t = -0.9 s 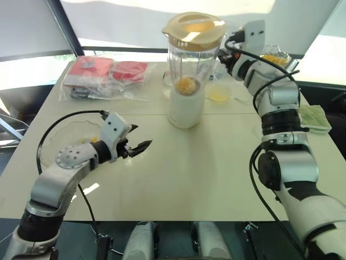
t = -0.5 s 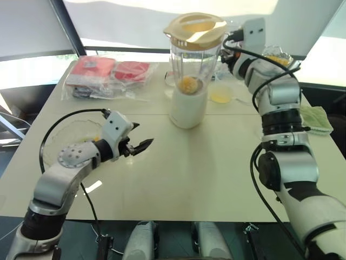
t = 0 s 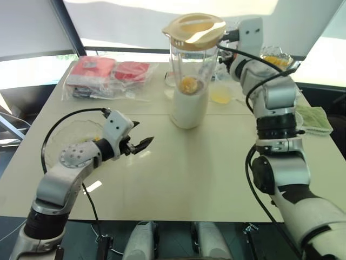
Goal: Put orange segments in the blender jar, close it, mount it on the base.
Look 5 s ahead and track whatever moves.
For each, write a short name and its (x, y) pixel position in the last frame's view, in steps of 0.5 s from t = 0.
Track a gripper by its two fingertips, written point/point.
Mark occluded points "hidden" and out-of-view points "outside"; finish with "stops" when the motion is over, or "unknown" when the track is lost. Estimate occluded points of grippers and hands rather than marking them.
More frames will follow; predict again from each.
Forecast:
clear blender jar with beige lid: (194, 53) (197, 55) (197, 56) (194, 55) (191, 55) (190, 54) (191, 54) (189, 55) (190, 54) (189, 52) (186, 51)
left gripper: (154, 137)/(140, 122) (156, 137)/(142, 123) (157, 138)/(143, 124) (157, 139)/(144, 124) (158, 139)/(145, 125) (158, 140)/(145, 126) (158, 139)/(145, 125) (159, 138)/(146, 124) (160, 138)/(147, 123) (160, 136)/(146, 121) (157, 128)/(143, 114)
right gripper: (217, 52)/(224, 48) (221, 57)/(227, 53) (221, 58)/(227, 54) (218, 57)/(225, 53) (216, 56)/(222, 52) (214, 56)/(221, 52) (215, 58)/(222, 54) (213, 60)/(221, 56) (208, 77)/(224, 72) (212, 83)/(232, 78) (216, 75)/(236, 70)

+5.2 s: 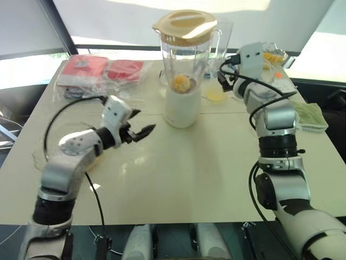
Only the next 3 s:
clear blender jar with beige lid: (185, 51) (191, 51) (190, 51) (189, 51) (187, 51) (188, 53) (179, 55)
left gripper: (156, 125)/(141, 110) (143, 102)/(126, 89) (142, 101)/(125, 89) (142, 101)/(124, 90) (142, 102)/(124, 92) stops
right gripper: (218, 72)/(238, 67) (215, 74)/(235, 67) (215, 69)/(231, 63) (215, 64)/(227, 58) (214, 61)/(222, 56) (210, 66)/(217, 62) (201, 69)/(209, 65)

